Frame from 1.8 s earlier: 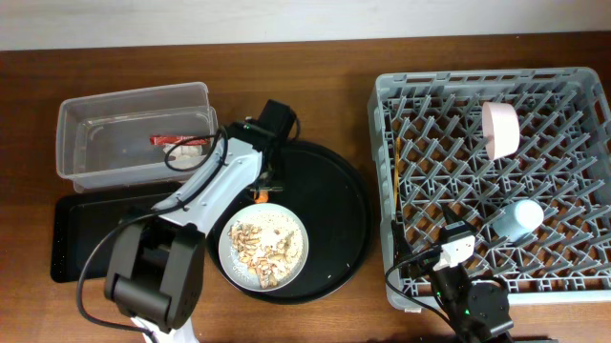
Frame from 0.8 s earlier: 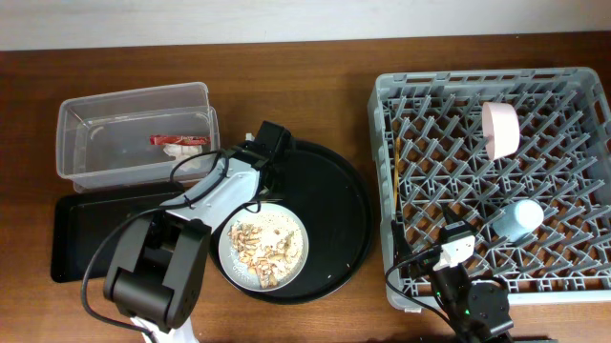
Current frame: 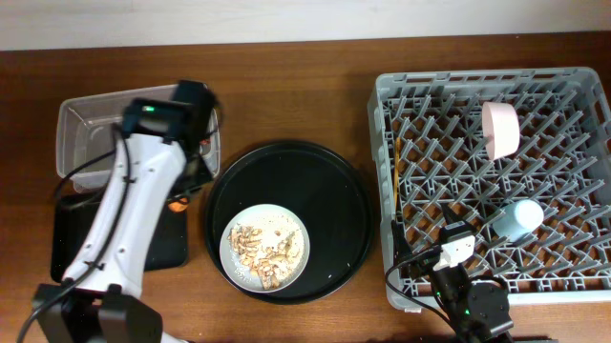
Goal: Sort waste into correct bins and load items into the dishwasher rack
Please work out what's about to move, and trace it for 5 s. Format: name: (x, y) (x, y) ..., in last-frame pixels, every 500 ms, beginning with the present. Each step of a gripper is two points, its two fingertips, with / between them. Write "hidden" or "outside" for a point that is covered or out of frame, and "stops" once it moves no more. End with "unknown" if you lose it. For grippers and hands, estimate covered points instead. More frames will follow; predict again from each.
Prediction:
orange carrot: (176, 200) (163, 221) (151, 241) (146, 250) stops
light grey plate: (264, 247) (264, 247) (264, 247) (264, 247) (264, 247) (262, 243) (248, 222) (216, 196) (185, 202) (158, 207) (154, 210)
rice and food scraps: (264, 250) (264, 250) (264, 250) (264, 250) (264, 250) (263, 246) (248, 225) (215, 202) (178, 209) (148, 218) (143, 231)
robot's left gripper: (170, 200)/(179, 197) (151, 238)/(157, 231) (195, 203)/(236, 181) (297, 236)/(317, 244) (309, 264)/(320, 270) (304, 268)/(308, 271) (296, 240)/(296, 240) (260, 213)/(260, 213) (230, 197)/(230, 197) (200, 186)/(200, 186) (171, 187)/(171, 187)

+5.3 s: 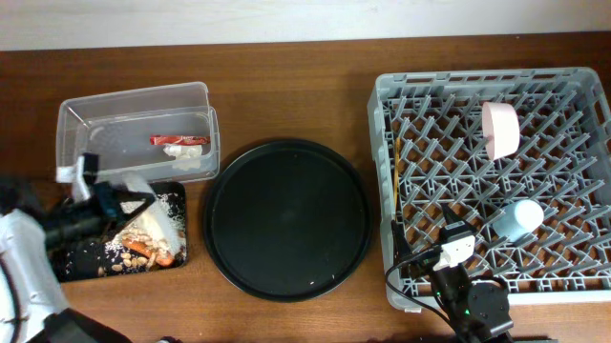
light grey plate: (151, 212) (123, 206) (224, 166) (337, 106) (394, 113) (410, 151) (413, 159) stops
robot's left gripper: (155, 198)/(155, 198) (118, 203)/(118, 203) (208, 181)/(208, 181) (353, 117)/(353, 117) (404, 122)/(404, 122) (381, 124)/(403, 128) (282, 148)/(323, 153) (172, 184)/(234, 202) (162, 145)/(223, 166) (176, 197)/(231, 215) (183, 212)/(234, 228)

